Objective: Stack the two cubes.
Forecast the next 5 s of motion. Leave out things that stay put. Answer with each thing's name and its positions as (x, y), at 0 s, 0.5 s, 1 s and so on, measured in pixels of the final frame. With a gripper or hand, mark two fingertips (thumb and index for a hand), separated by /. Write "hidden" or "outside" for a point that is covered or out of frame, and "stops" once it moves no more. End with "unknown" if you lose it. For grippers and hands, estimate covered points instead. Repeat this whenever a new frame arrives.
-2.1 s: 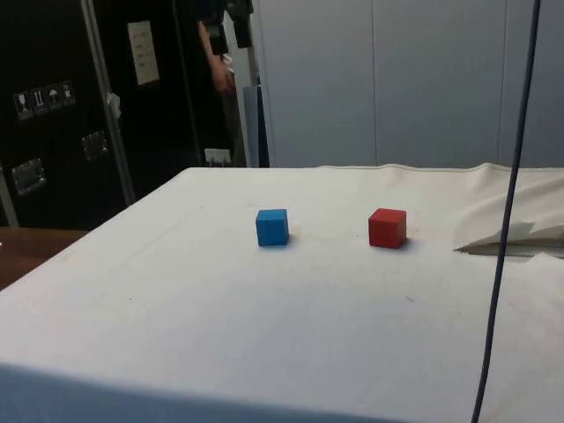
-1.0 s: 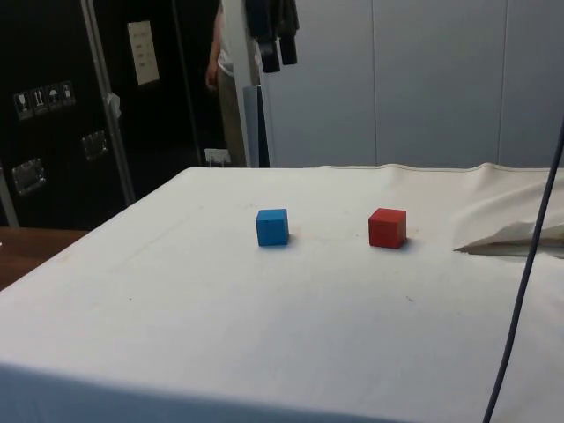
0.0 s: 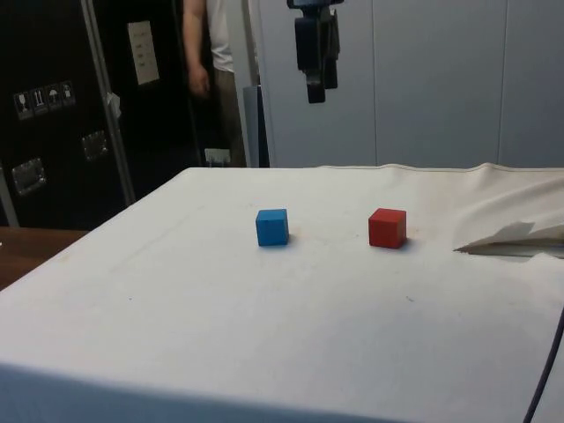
robot gripper: (316, 101)/(330, 86) (333, 113)/(347, 98) (345, 127)/(361, 112) (356, 144)/(374, 127) (366, 155)/(384, 137) (368, 170)/(387, 156) (373, 188)/(391, 174) (379, 202)/(397, 186) (380, 207)/(398, 190) (376, 213)/(394, 194) (377, 220)/(394, 201)
human hand: (208, 92)/(204, 99) (225, 92)/(221, 98) outside (215, 84)/(213, 90) (186, 91)/(182, 97) (236, 83)/(234, 90) (216, 99)/(212, 105) outside (189, 83)/(187, 88) (210, 81)/(204, 88) outside

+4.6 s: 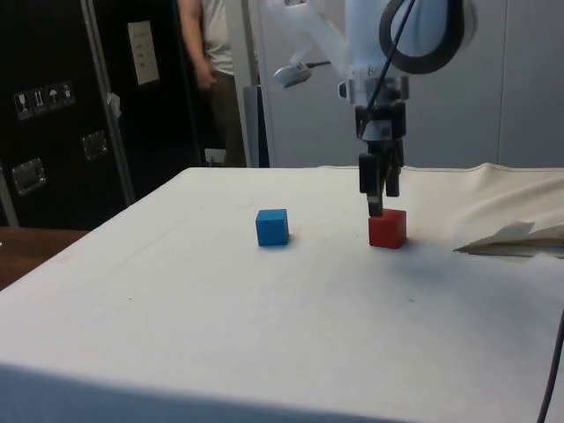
red cube: (388, 228) (388, 228) (388, 228) (388, 228) (388, 228) (387, 226) (375, 212) (359, 195) (342, 178) (323, 161) (299, 156)
robot gripper: (375, 214)/(393, 195) (378, 222)/(395, 202) (380, 230)/(396, 209) (379, 234)/(395, 214) (377, 236)/(394, 215) (379, 235)/(392, 217) (366, 221)/(379, 204) (351, 204)/(363, 188) (334, 187)/(347, 172) (316, 170)/(329, 155) (292, 165)/(305, 150)
human hand: (215, 81)/(208, 88) outside outside outside (183, 89)/(178, 96) (218, 91)/(215, 99) (209, 87)/(206, 95) (189, 81)/(186, 88) (189, 81)/(186, 88) (220, 90)/(216, 98) outside

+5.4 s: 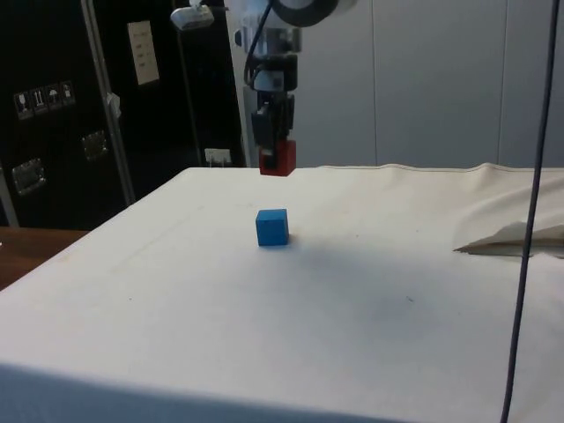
red cube: (277, 158) (264, 164) (265, 176) (264, 191) (264, 202) stops
robot gripper: (270, 167)/(283, 152) (256, 173)/(270, 158) (258, 185)/(270, 170) (257, 200)/(269, 184) (258, 212)/(270, 194) (262, 209)/(273, 192) (261, 209)/(273, 191) (256, 208)/(273, 187) (250, 199)/(269, 180) (234, 174)/(255, 157) (217, 149)/(241, 134)
human hand: outside (210, 87)/(208, 93) (183, 92)/(180, 99) outside outside outside (195, 87)/(192, 94) (196, 92)/(191, 100) outside outside (193, 87)/(190, 93)

